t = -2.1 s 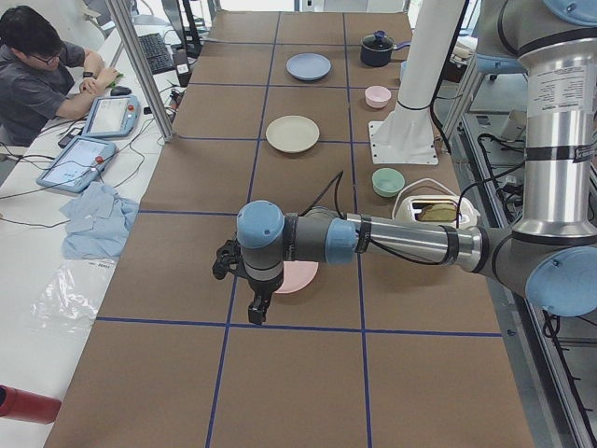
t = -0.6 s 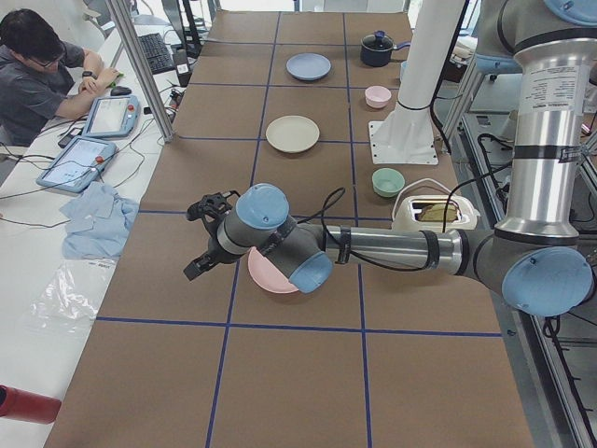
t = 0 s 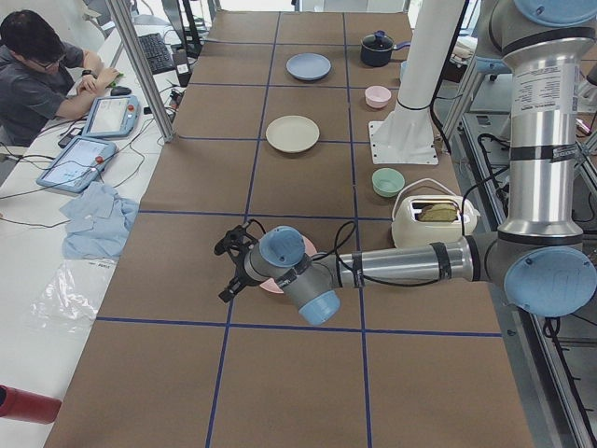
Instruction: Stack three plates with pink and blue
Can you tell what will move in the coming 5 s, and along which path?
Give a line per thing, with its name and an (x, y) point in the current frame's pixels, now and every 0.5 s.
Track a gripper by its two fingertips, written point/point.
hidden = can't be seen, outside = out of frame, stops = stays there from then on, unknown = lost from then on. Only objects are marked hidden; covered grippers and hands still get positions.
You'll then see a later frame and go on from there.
pink plate: (283, 261) (283, 261) (283, 261) (283, 261) (284, 257) (288, 248) (290, 219) (289, 169) (288, 133) stops
robot's left gripper: (227, 293)/(250, 271) (255, 312)/(270, 286) (267, 303)/(278, 280) (273, 298)/(281, 280) (276, 292)/(279, 284) (275, 280)/(276, 278) (270, 244)/(270, 243) (266, 184)/(267, 183) (280, 150)/(281, 149) (281, 145)/(281, 144) (286, 144)/(286, 143)

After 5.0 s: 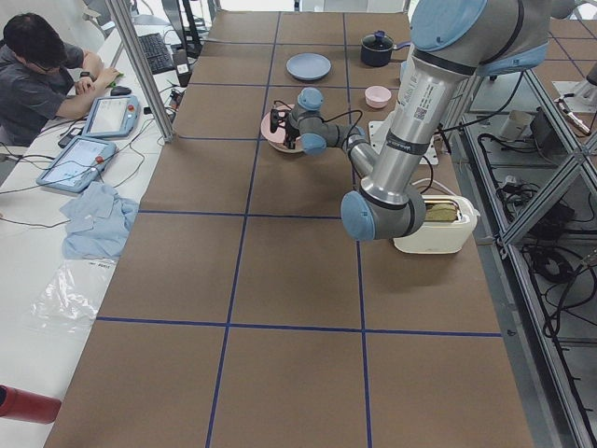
blue plate: (308, 66) (308, 66) (308, 66) (308, 66) (308, 66) (308, 66) (308, 66) (308, 67) (308, 69) (308, 71) (290, 77)
robot's left gripper: (285, 144)/(285, 143) (289, 144)/(289, 143) (290, 148)/(290, 141) (290, 148)/(292, 129) (278, 146)/(288, 128) (248, 176)/(268, 162) (241, 185)/(262, 171) stops
robot's right gripper: (295, 7)/outside (295, 7)/outside (295, 7)/outside (295, 7)/(292, 0) (297, 20)/(295, 14) (306, 38)/(305, 31) (310, 52)/(310, 45) (312, 57)/(312, 52) (311, 56)/(311, 56) (307, 56)/(307, 56) (291, 64)/(291, 64)

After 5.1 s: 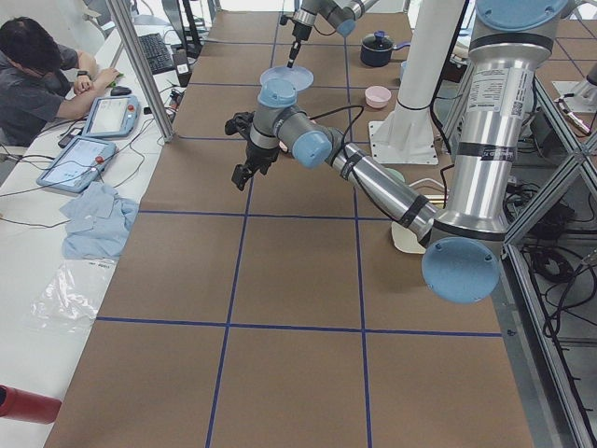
blue plate: (286, 78) (288, 95) (290, 112) (291, 125) (292, 130) stops
robot's left gripper: (240, 188)/(262, 174) (241, 188)/(262, 174) (241, 188)/(262, 174) (240, 190)/(261, 175) (240, 190)/(261, 176) (240, 192)/(261, 177) (240, 209)/(260, 193) (222, 254)/(241, 233) (239, 297)/(254, 268) (255, 309)/(266, 277) (254, 308)/(266, 276)
robot's right gripper: (289, 67)/(289, 67) (289, 90)/(289, 90) (293, 102)/(293, 102) (295, 106)/(295, 106) (294, 109)/(295, 106) (285, 101)/(288, 93) (267, 66)/(268, 55) (266, 23)/(263, 13) (287, 9)/(283, 1) (302, 7)/outside (300, 6)/outside

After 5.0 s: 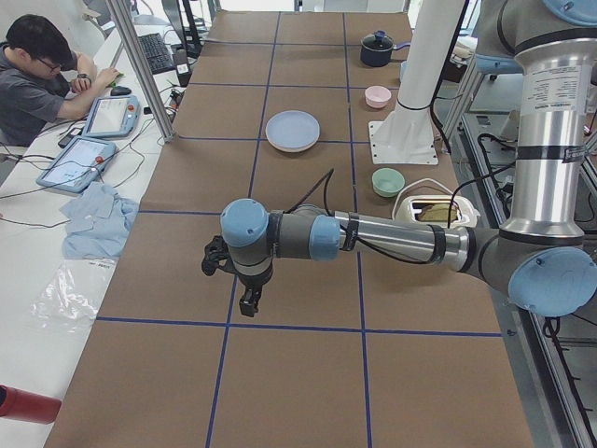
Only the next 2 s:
robot's left gripper: (254, 309)/(266, 276) (253, 309)/(265, 277) (256, 314)/(268, 282) (263, 320)/(274, 287) (264, 323)/(275, 290)

